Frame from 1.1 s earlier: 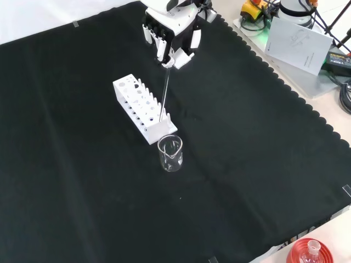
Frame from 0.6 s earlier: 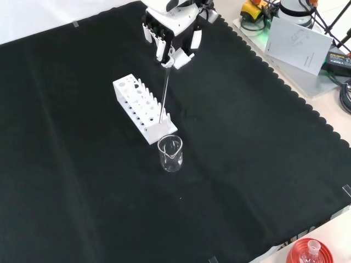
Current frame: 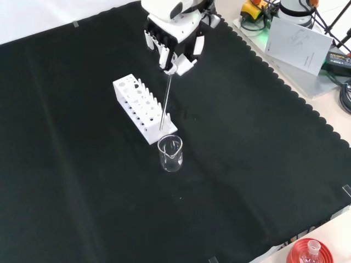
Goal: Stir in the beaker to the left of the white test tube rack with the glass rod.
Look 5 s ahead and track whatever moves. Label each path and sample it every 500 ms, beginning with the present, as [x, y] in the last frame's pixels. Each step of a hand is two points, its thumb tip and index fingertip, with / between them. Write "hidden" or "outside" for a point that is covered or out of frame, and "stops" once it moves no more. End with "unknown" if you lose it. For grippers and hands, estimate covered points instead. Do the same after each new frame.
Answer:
glass rod: [166, 98] [172, 109] [175, 117] [172, 121] [169, 126] [170, 130] [171, 135] [170, 137] [170, 139] [170, 141] [172, 138]
white five-fingered robot hand: [178, 71]/[169, 71] [182, 82]/[173, 83] [184, 90]/[175, 91] [180, 94]/[171, 96] [177, 100]/[168, 102] [177, 105]/[169, 108] [177, 111]/[169, 113] [177, 113]/[168, 116] [176, 116]/[168, 119] [176, 117]/[168, 120] [178, 113]/[170, 116]

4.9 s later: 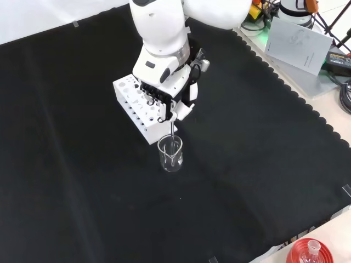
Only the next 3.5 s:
glass rod: [172, 140] [169, 130] [169, 135] [167, 135] [166, 133] [165, 133] [164, 135] [163, 138]
white five-fingered robot hand: [178, 116]/[171, 119] [175, 104]/[167, 107] [175, 111]/[166, 113] [173, 112]/[165, 114] [172, 109]/[164, 111] [170, 108]/[162, 110] [169, 111]/[161, 114] [168, 114]/[160, 117]

